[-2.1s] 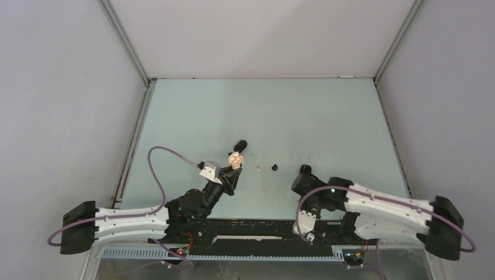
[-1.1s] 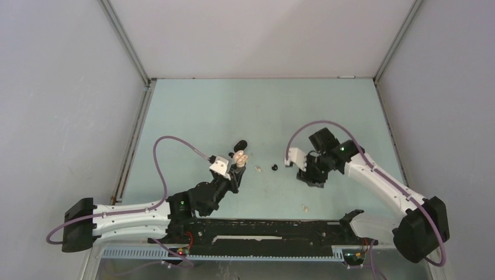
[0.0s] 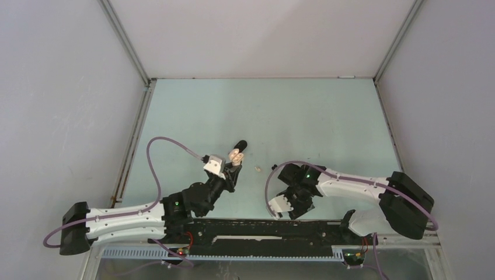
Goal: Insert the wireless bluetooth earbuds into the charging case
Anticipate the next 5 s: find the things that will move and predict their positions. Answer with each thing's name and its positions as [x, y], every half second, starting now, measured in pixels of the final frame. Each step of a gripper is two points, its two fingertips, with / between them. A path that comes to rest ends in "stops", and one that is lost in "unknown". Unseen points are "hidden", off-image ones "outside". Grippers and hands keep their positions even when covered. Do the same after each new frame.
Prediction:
beige charging case: [236, 157] [233, 157] [231, 157] [231, 158] [232, 158] [232, 159] [232, 159] [236, 159] [249, 160] [261, 157] [265, 159]
beige earbud: hidden hidden [285, 207] hidden hidden hidden hidden hidden hidden [281, 157] [279, 158]
robot's left gripper: [237, 163]/[240, 165] [231, 163]/[235, 165] [231, 163]/[235, 165] [231, 164]/[235, 165] [232, 164]/[236, 166] [233, 165]/[236, 166] [233, 164]/[236, 166] [235, 164]/[238, 166] [248, 166]/[251, 168] [261, 162]/[264, 164] [268, 165]/[271, 168]
robot's right gripper: [301, 211]/[293, 200] [282, 206]/[277, 195] [277, 203]/[278, 193] [281, 204]/[282, 195] [286, 209]/[288, 199] [288, 208]/[289, 201] [289, 208]/[289, 205] [293, 200]/[294, 198] [297, 148]/[297, 145] [283, 152]/[283, 149] [275, 159]/[275, 156]

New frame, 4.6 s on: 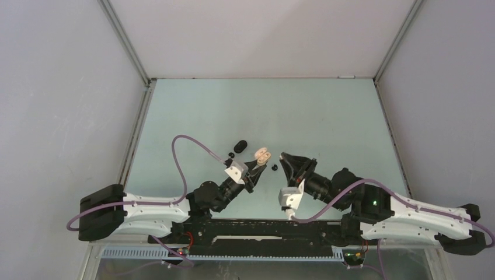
beige charging case: [262, 156] [265, 159] [268, 162] [270, 163] [271, 163] [271, 164] [269, 167] [272, 173] [275, 175] stops
beige earbud: [281, 157] [279, 158] [278, 160] [277, 161] [276, 161] [275, 163] [272, 169] [275, 175] [279, 177] stops
robot's left gripper: [262, 161]/[266, 164] [269, 166]/[272, 169] [270, 168]/[272, 171] [270, 168]/[273, 172] [270, 169]/[272, 172] [270, 169]/[272, 173] [267, 171]/[269, 174] [272, 180]/[273, 184] [277, 180]/[278, 184] stops
robot's right gripper: [279, 157]/[280, 155] [275, 159]/[275, 156] [277, 161]/[278, 158] [276, 161]/[277, 159] [276, 162]/[276, 159] [276, 167]/[277, 155] [283, 166]/[288, 140] [292, 183]/[290, 167] [289, 187]/[286, 172] [285, 182]/[283, 172] [284, 180]/[283, 175]

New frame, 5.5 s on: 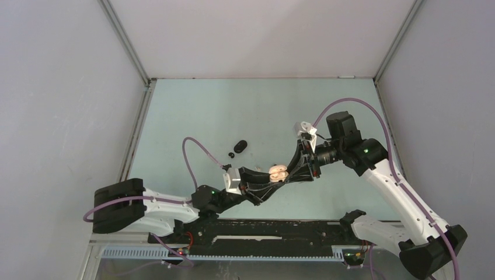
beige charging case: [278, 173] [279, 172] [280, 177] [268, 180] [248, 176] [238, 172] [239, 173] [240, 174] [242, 176] stops
beige earbud: [282, 176] [283, 174] [284, 180] [272, 182] [252, 178] [241, 173] [242, 174] [244, 176] [246, 177] stops
beige earbud: [258, 169] [258, 169] [258, 169] [258, 169] [258, 169] [258, 169] [259, 171] [256, 178] hidden hidden hidden
robot's left gripper: [281, 175]/[284, 181] [283, 175]/[285, 180] [283, 182]/[285, 186] [279, 185]/[281, 190] [250, 177]/[252, 181] [242, 174]/[245, 178] [242, 175]/[245, 179] [244, 177]/[246, 180] stops
robot's right gripper: [284, 180]/[283, 175] [285, 182]/[283, 173] [284, 181]/[282, 167] [285, 165]/[285, 153] [275, 158]/[276, 155] [261, 157]/[262, 153] [259, 164]/[260, 160] [257, 176]/[257, 171] [259, 184]/[259, 179] [256, 187]/[256, 181] [255, 186]/[255, 180]

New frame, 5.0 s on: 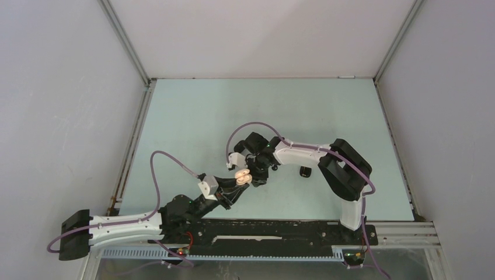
beige charging case: [244, 177] [244, 177] [244, 177] [245, 178] [250, 175] [267, 165] stops
beige earbud: [247, 179] [247, 179] [248, 179] [249, 179] [254, 177] [272, 168] hidden hidden hidden hidden hidden
beige earbud: hidden hidden hidden hidden hidden [270, 159] [266, 160] [262, 161] [262, 162] stops
robot's left gripper: [246, 180]/[249, 183] [246, 180]/[249, 184] [246, 180]/[249, 184] [247, 181]/[250, 184] [252, 178]/[255, 182] [269, 168]/[272, 172] [275, 166]/[277, 171] stops
robot's right gripper: [255, 186]/[255, 180] [254, 186]/[254, 181] [253, 186]/[253, 180] [255, 183]/[256, 180] [264, 130]/[265, 127] [272, 160]/[272, 157] [263, 159]/[263, 155] [262, 161]/[262, 158] [260, 164]/[260, 161] stops

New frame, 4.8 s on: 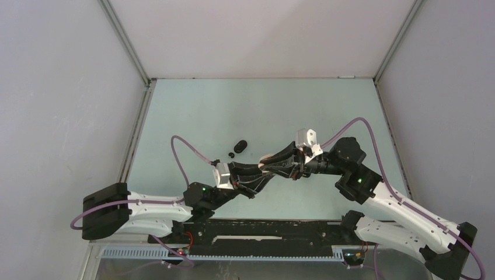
beige charging case: [266, 163] [266, 162] [266, 160] [267, 162] [269, 162] [274, 171] [277, 178] [276, 181] [276, 182] [278, 180] [274, 177]
beige earbud: [261, 165] [261, 164] [262, 164] [263, 165] [266, 167] [271, 175] [274, 182] [274, 184] hidden hidden hidden
robot's left gripper: [274, 165]/[276, 170] [272, 164]/[274, 169] [272, 164]/[274, 168] [273, 165]/[275, 169] [274, 165]/[276, 170] [278, 173]/[280, 178] [281, 181]/[282, 186] [281, 183]/[282, 188] [281, 184]/[282, 189] [279, 181]/[281, 185] [271, 178]/[274, 181]
robot's right gripper: [260, 165]/[260, 162] [261, 165]/[261, 162] [262, 164]/[262, 161] [262, 166]/[262, 158] [265, 163]/[267, 150] [279, 167]/[279, 142] [283, 186]/[280, 162] [277, 183]/[276, 161] [277, 183]/[279, 162] [286, 198]/[281, 176] [303, 162]/[310, 144]

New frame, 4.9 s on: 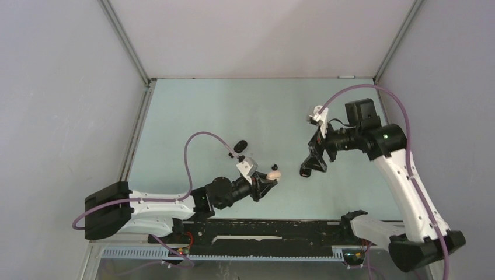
beige charging case: [274, 176] [272, 183] [271, 190] stops
robot's left gripper: [273, 177]/[276, 180] [267, 192]/[270, 193] [268, 194]/[276, 195] [249, 188]/[261, 190] [237, 180]/[252, 182] [210, 156]/[227, 156] [235, 141]/[250, 145] [240, 147]/[252, 151] [255, 151]/[267, 155] [244, 127]/[259, 130] [245, 139]/[256, 140]
robot's right gripper: [301, 165]/[307, 145] [303, 170]/[311, 158] [302, 164]/[313, 151] [300, 167]/[310, 153] [300, 166]/[310, 153] [298, 169]/[307, 155] stops

